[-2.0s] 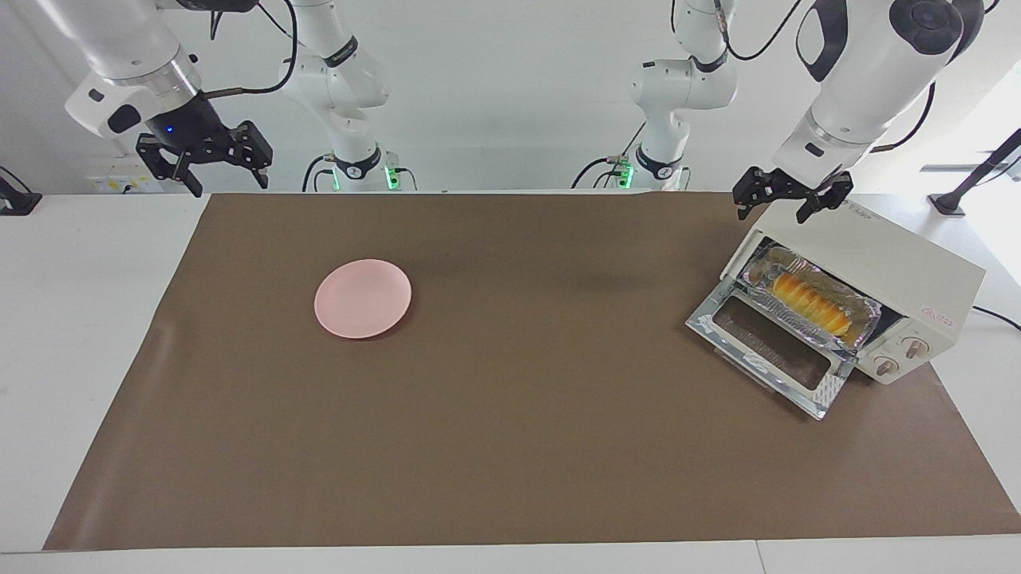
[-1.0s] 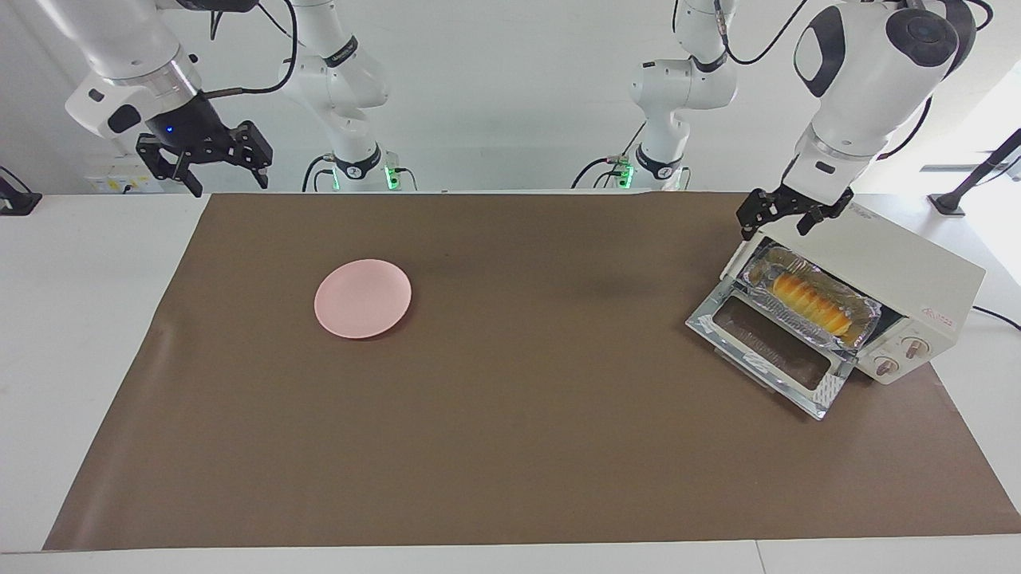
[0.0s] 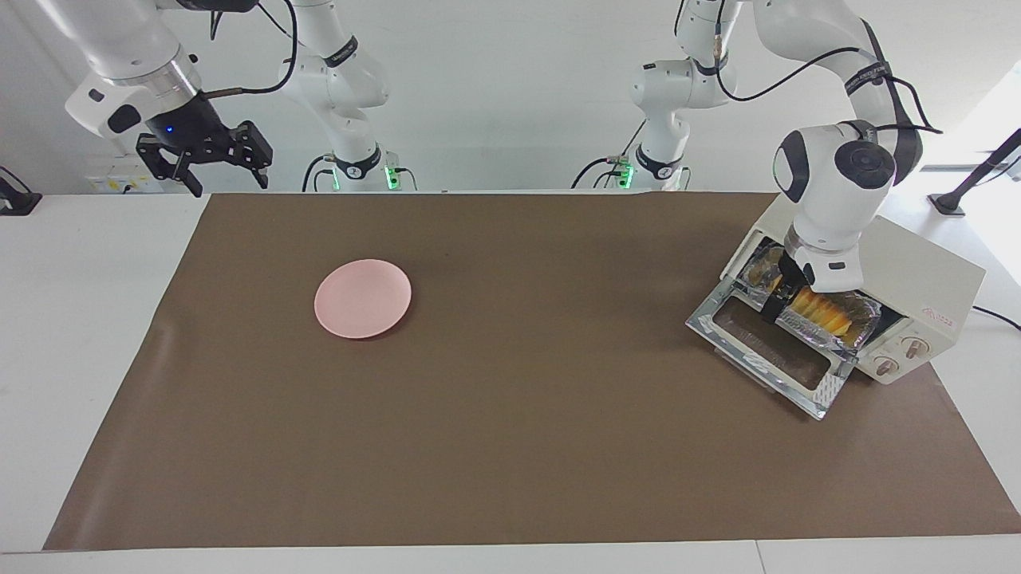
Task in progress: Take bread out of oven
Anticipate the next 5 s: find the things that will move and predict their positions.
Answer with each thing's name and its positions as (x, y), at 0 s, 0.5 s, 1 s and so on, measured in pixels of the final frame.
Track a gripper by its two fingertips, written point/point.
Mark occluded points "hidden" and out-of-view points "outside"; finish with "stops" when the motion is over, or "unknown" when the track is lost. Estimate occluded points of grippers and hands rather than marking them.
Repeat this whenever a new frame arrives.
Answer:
foil tray: (810, 297) (810, 297) (812, 300) (699, 339) (592, 329) (548, 332) (533, 333) stops
yellow ridged bread loaf: (812, 303) (812, 303) (815, 307) (704, 348) (588, 338) (547, 341) (533, 343) stops
robot's left gripper: (772, 321)/(796, 290) (774, 318)/(784, 304) (782, 316)/(782, 316) (664, 341)/(664, 341) (534, 317)/(535, 317) (504, 325)/(505, 325) (515, 318)/(550, 316) (657, 285)/(704, 279) (735, 231)/(783, 230) (732, 224)/(781, 223) (732, 223)/(781, 222)
robot's right gripper: (201, 192)/(262, 184) (201, 192)/(262, 184) (201, 192)/(262, 184) (201, 192)/(262, 184) (198, 191)/(259, 184) (192, 188)/(253, 182) (195, 188)/(256, 181) (248, 207)/(308, 200) (382, 273)/(435, 269) (474, 330)/(520, 330) (475, 351)/(520, 351)

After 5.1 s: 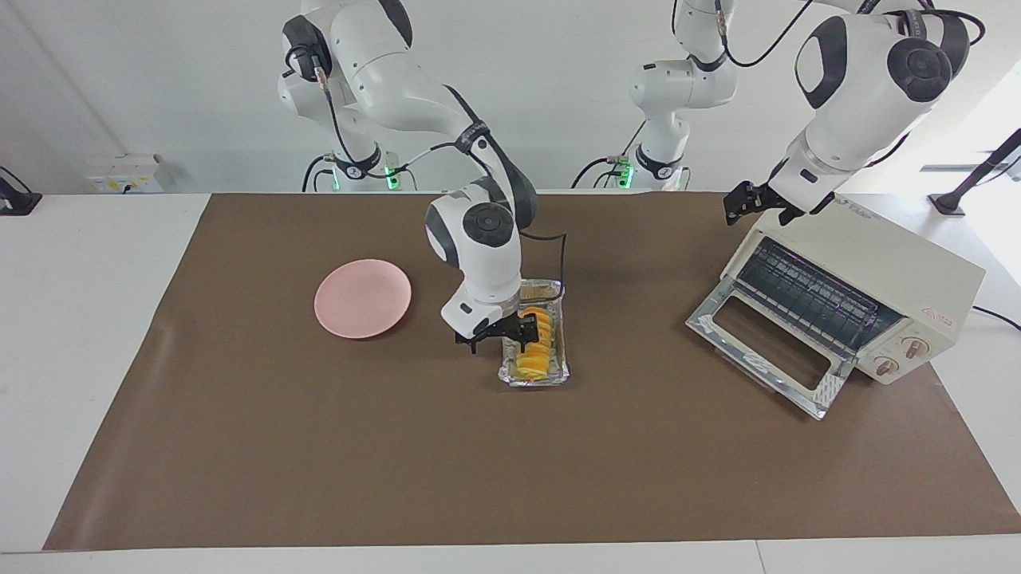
foil tray: (533, 333) (531, 333) (523, 333) (489, 345) (379, 384) (341, 404) (333, 416) stops
yellow ridged bread loaf: (533, 343) (532, 342) (524, 343) (489, 358) (384, 396) (348, 415) (340, 427) stops
robot's right gripper: (476, 351)/(520, 351) (485, 357)/(510, 357) (498, 359)/(499, 359) (455, 373)/(456, 373) (343, 415)/(343, 415) (301, 444)/(302, 444) (293, 448)/(312, 445) (286, 438)/(340, 426) (311, 445)/(361, 434) (320, 447)/(357, 439) (330, 442)/(339, 440)

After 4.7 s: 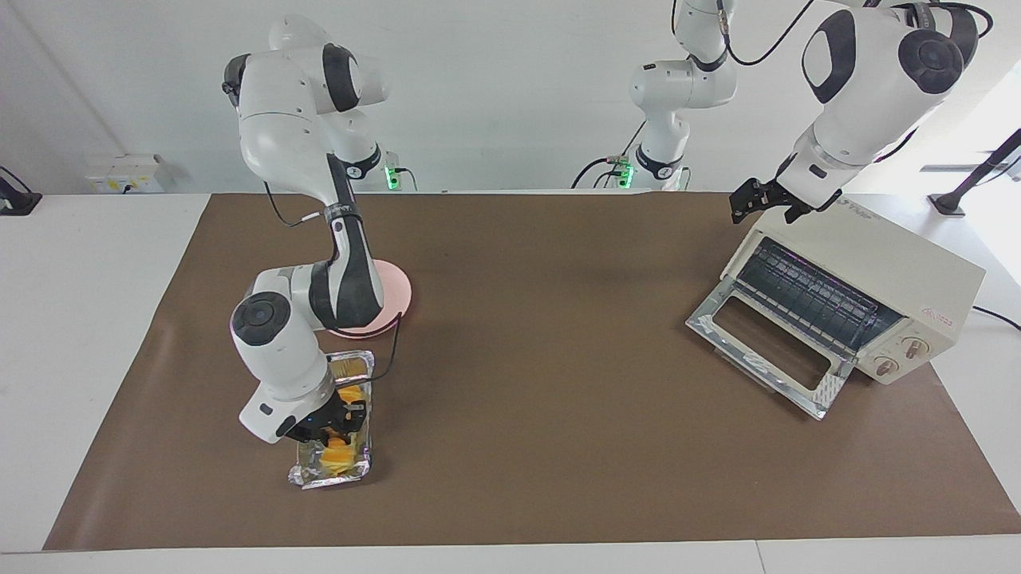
yellow ridged bread loaf: (341, 429) (336, 416) (325, 365) (342, 311) (362, 293) stops
robot's right gripper: (327, 444)/(347, 440) (328, 433)/(333, 432) (317, 379)/(322, 378) (334, 320)/(340, 319) (357, 304)/(361, 304) (361, 300)/(366, 299) (343, 297)/(379, 292) (312, 281)/(359, 275) (255, 236)/(310, 227) (216, 193)/(276, 185) (204, 188)/(266, 180)

